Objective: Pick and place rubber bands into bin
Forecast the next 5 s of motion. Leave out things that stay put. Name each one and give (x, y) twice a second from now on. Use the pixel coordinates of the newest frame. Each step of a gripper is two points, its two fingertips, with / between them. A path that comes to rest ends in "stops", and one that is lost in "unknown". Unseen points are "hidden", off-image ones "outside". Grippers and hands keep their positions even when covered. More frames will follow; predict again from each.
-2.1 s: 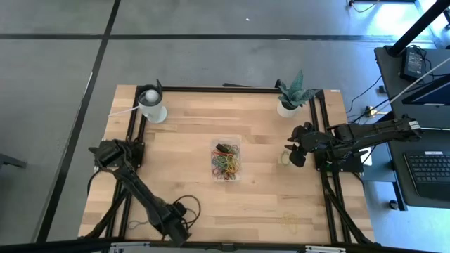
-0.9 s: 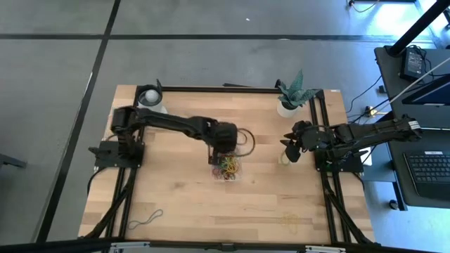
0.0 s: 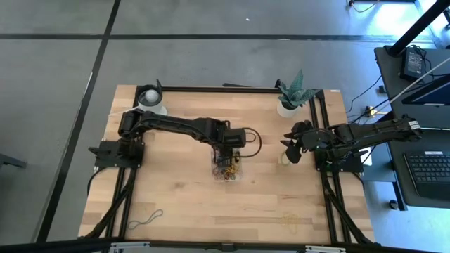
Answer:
pale green rubber band: (284, 158) (284, 158) (284, 158) hidden hidden hidden hidden hidden hidden hidden (223, 164)
robot's left gripper: (230, 145)/(230, 151) (220, 154)/(220, 154) (205, 160)/(205, 160) (189, 159)/(189, 159) (180, 156)/(180, 156) (175, 153)/(175, 153) (180, 153)/(180, 153) (181, 151)/(181, 151) (181, 153)/(181, 153) (180, 155)/(180, 155) (191, 166)/(191, 167)
robot's right gripper: (281, 142)/(284, 136) (281, 142)/(284, 136) (281, 146)/(285, 142) (290, 155)/(294, 153) (288, 159)/(292, 158) (279, 155)/(279, 155) (248, 139)/(248, 139) (227, 159)/(227, 159) (223, 167)/(227, 163) (236, 157)/(240, 151) (265, 161)/(268, 156)

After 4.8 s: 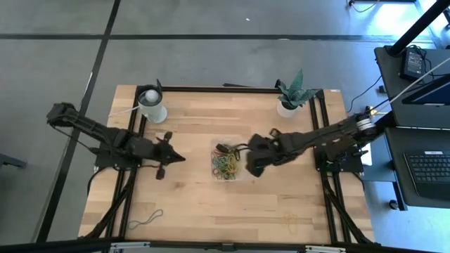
teal rubber band: (146, 219) (146, 219) (146, 219) (146, 219) hidden hidden hidden hidden (222, 164) hidden hidden
robot's left gripper: (185, 160)/(185, 160) (189, 180)/(189, 181) (163, 208)/(163, 208) (140, 218)/(143, 222) (148, 216)/(153, 223) (148, 221)/(150, 225) (167, 216)/(167, 216) (200, 187)/(200, 187) (227, 157)/(227, 157) (222, 161)/(222, 161) (221, 158)/(221, 163)
robot's right gripper: (254, 153)/(258, 147) (275, 171)/(277, 167) (279, 174)/(281, 169) (276, 176)/(278, 171) (275, 176)/(277, 172) (275, 177)/(277, 172) (275, 176)/(277, 172) (272, 175)/(274, 170) (271, 174)/(273, 170) (268, 173)/(270, 170) (267, 171)/(270, 168)

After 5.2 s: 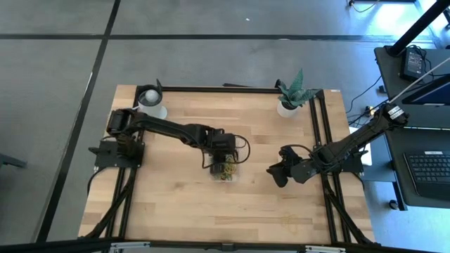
robot's left gripper: (226, 154)/(226, 159) (209, 142)/(209, 142) (180, 145)/(180, 145) (177, 147)/(177, 147) (178, 147)/(178, 147) (187, 155)/(187, 155) (191, 149)/(191, 149) (199, 156)/(199, 156) (191, 152)/(191, 152) (184, 147)/(184, 147) (180, 144)/(180, 144)
robot's right gripper: (267, 171)/(270, 168) (266, 173)/(268, 170) (287, 187)/(287, 186) (295, 217)/(297, 212) (293, 226)/(295, 217) (292, 220)/(292, 219) (289, 216)/(289, 216) (290, 218)/(291, 216) (290, 222)/(291, 213) (290, 223)/(291, 212) (287, 223)/(288, 213)

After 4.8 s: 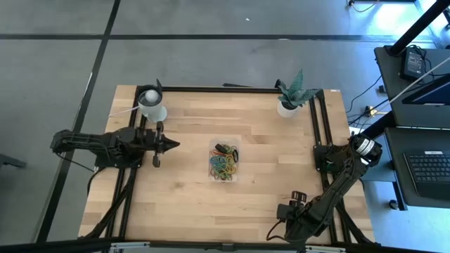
robot's right gripper: (288, 222)/(290, 212) (287, 220)/(288, 211) (289, 214)/(289, 211) (281, 202)/(281, 202) (247, 163)/(247, 163) (223, 151)/(223, 151) (223, 155)/(225, 151) (239, 152)/(240, 149) (260, 150)/(260, 150) (280, 155)/(279, 155) (280, 157)/(280, 157)

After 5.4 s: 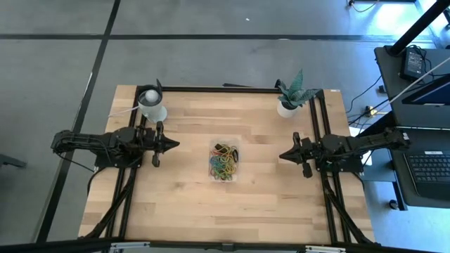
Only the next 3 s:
robot's right gripper: (280, 157)/(280, 157) (280, 157)/(280, 157) (282, 148)/(282, 147) stops

